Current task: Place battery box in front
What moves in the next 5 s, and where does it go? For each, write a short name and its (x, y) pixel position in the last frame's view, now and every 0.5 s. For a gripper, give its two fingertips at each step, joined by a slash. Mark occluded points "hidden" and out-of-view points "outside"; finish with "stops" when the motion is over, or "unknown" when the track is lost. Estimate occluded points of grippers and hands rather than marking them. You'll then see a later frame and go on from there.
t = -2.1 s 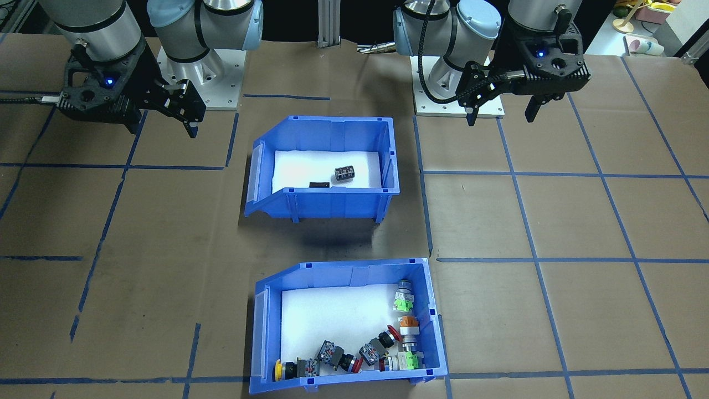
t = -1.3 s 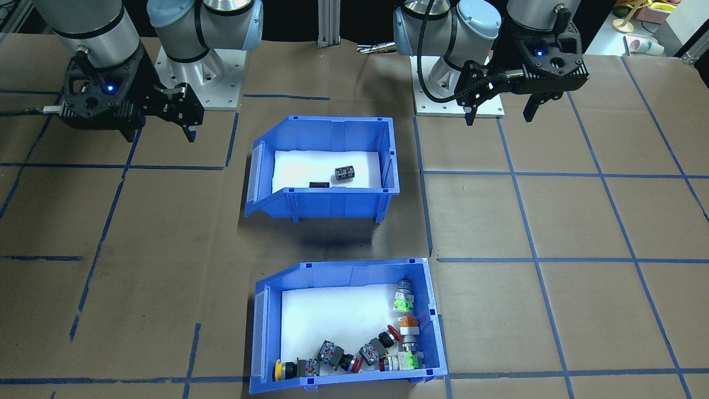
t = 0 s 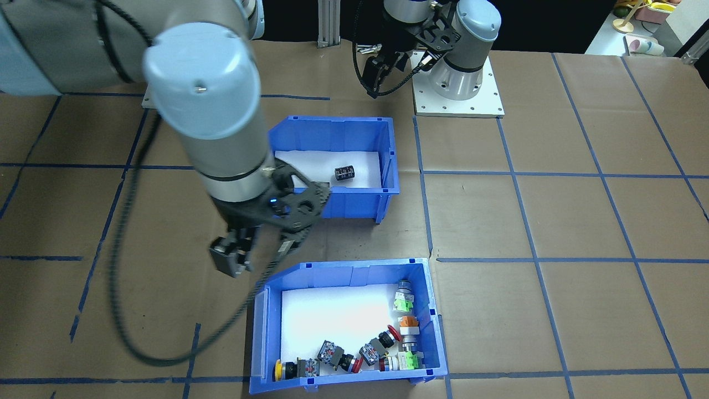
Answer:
blue bin with batteries: (325, 168) (325, 168) (325, 168) (325, 168) (325, 168) (324, 169) (322, 171) (341, 180) (375, 194) (359, 241) (336, 292)
blue bin with push buttons: (347, 324) (347, 324) (347, 324) (347, 323) (347, 322) (342, 324) (325, 336) (267, 356) (179, 381) (122, 357) (68, 328)
robot's left gripper: (398, 70)/(372, 95) (358, 63)/(347, 94) (351, 81)/(347, 111) (354, 100)/(351, 128) (346, 111)/(345, 139) (338, 125)/(338, 139) (330, 135)/(330, 135) (333, 134)/(333, 134) (374, 153)/(374, 153) (384, 203)/(384, 203) (349, 245)/(349, 245)
robot's right gripper: (278, 217)/(244, 265) (334, 217)/(325, 269) (365, 226)/(368, 274) (368, 237)/(372, 283) (369, 248)/(371, 274) (367, 263)/(367, 264) (359, 274)/(359, 274) (321, 302)/(322, 302) (228, 325)/(228, 325) (122, 320)/(122, 320) (68, 279)/(68, 279)

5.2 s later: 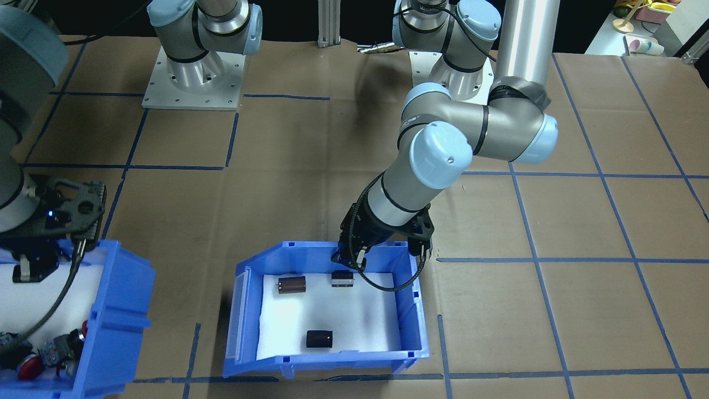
blue bin with batteries: (328, 309) (321, 324) stops
blue bin with push buttons: (50, 318) (65, 251) (73, 236) (91, 227) (146, 207) (201, 188) (244, 183) (282, 186) (292, 188) stops
robot's left gripper: (337, 257)/(337, 257) (331, 252)/(326, 293) (340, 249)/(337, 291) (376, 204)/(365, 243) (440, 137)/(402, 159) (482, 109)/(427, 104) (501, 113)/(446, 104) (503, 118)/(450, 108) stops
robot's right gripper: (66, 259)/(66, 259) (84, 197)/(84, 197) (98, 185)/(98, 185) (103, 180)/(103, 180) (161, 160)/(161, 160) (228, 145)/(228, 145) (279, 144)/(279, 144) (313, 147)/(313, 148) (317, 132)/(320, 161) (313, 132)/(314, 161) (279, 133)/(268, 161)

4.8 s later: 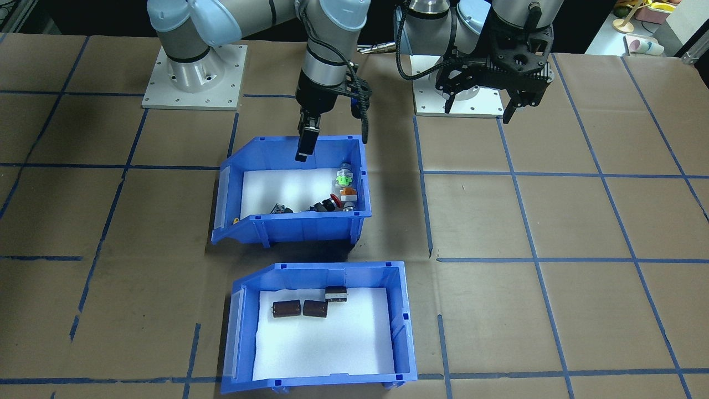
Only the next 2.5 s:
robot's right gripper: (302, 131)/(299, 160) (249, 140)/(225, 169) (220, 154)/(167, 170) (209, 164)/(151, 164) (185, 167)/(128, 156) (182, 166)/(127, 154)

